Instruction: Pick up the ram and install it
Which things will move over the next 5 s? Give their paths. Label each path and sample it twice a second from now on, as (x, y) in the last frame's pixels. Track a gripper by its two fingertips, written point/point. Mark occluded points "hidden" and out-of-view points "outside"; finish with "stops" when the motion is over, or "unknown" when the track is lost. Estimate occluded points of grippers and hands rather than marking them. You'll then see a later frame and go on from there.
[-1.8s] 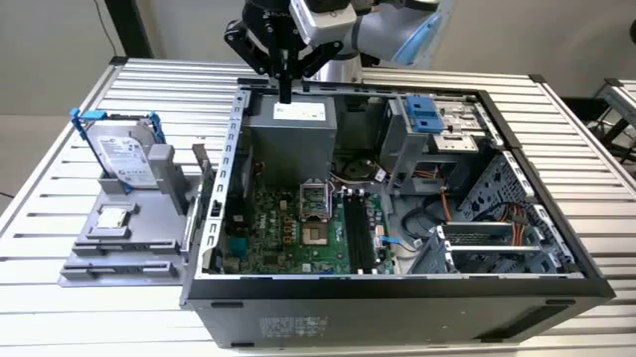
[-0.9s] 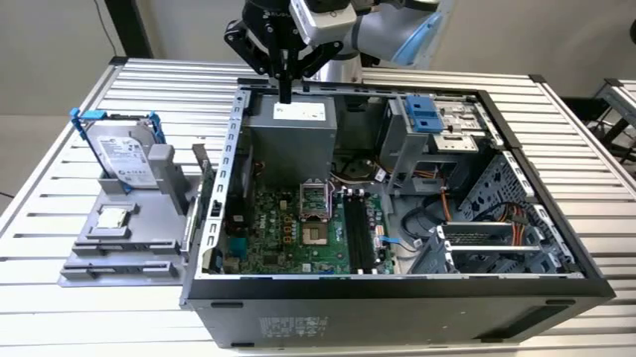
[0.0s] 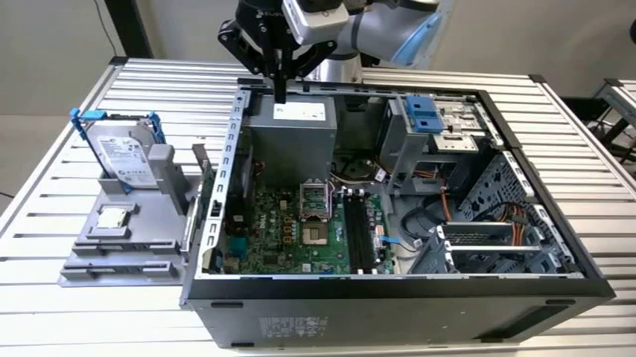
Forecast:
gripper: (276, 95)/(276, 95) (270, 95)/(270, 95) (265, 94)/(265, 94) (264, 94)/(264, 94) (264, 94)/(264, 94) (264, 94)/(264, 94) (261, 94)/(261, 94) (257, 94)/(257, 94) (253, 94)/(253, 94) (249, 94)/(249, 94) (245, 94)/(245, 94)

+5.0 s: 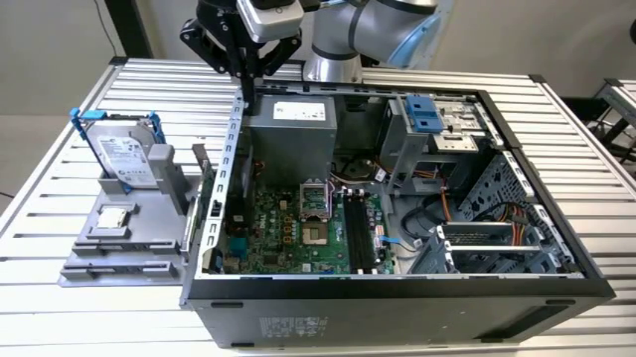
gripper: (245, 94)/(245, 94) (240, 94)/(240, 94) (233, 94)/(233, 94) (225, 93)/(225, 93) (218, 93)/(218, 93) (211, 93)/(211, 93) (204, 93)/(204, 93) (195, 93)/(195, 93) (186, 92)/(186, 92) (177, 92)/(177, 92) (168, 92)/(168, 92)

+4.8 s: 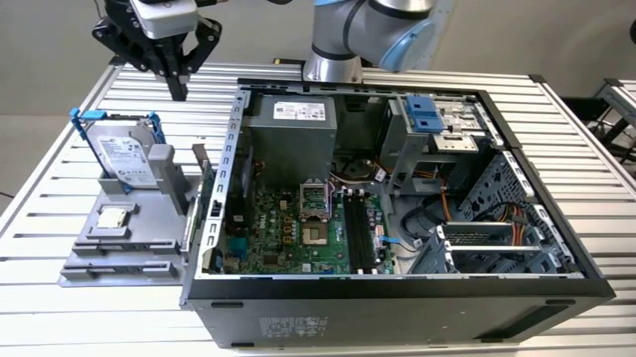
gripper: (171, 92)/(171, 92) (162, 92)/(162, 92) (151, 92)/(151, 92) (141, 91)/(141, 91) (131, 91)/(131, 91) (120, 91)/(120, 91) (110, 91)/(110, 91) (99, 90)/(99, 90) (88, 90)/(88, 90) (78, 90)/(78, 90) (70, 90)/(70, 90)

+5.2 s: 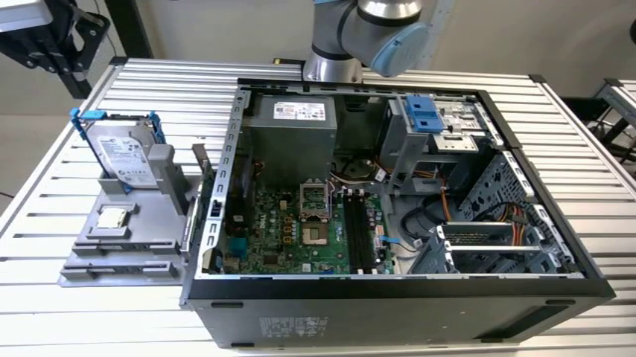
gripper: (70, 90)/(70, 90) (69, 90)/(69, 90) (68, 91)/(68, 91) (65, 96)/(65, 96) (62, 101)/(62, 101) (58, 107)/(58, 107) (54, 113)/(54, 113) (50, 119)/(50, 119) (46, 126)/(46, 126) (40, 135)/(40, 135) (34, 144)/(34, 144)

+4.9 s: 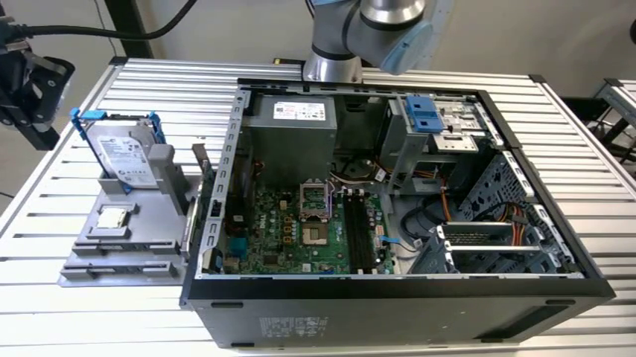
gripper: (36, 142)/(36, 142) (30, 152)/(30, 152) (26, 159)/(26, 159) (25, 160)/(25, 160) stops

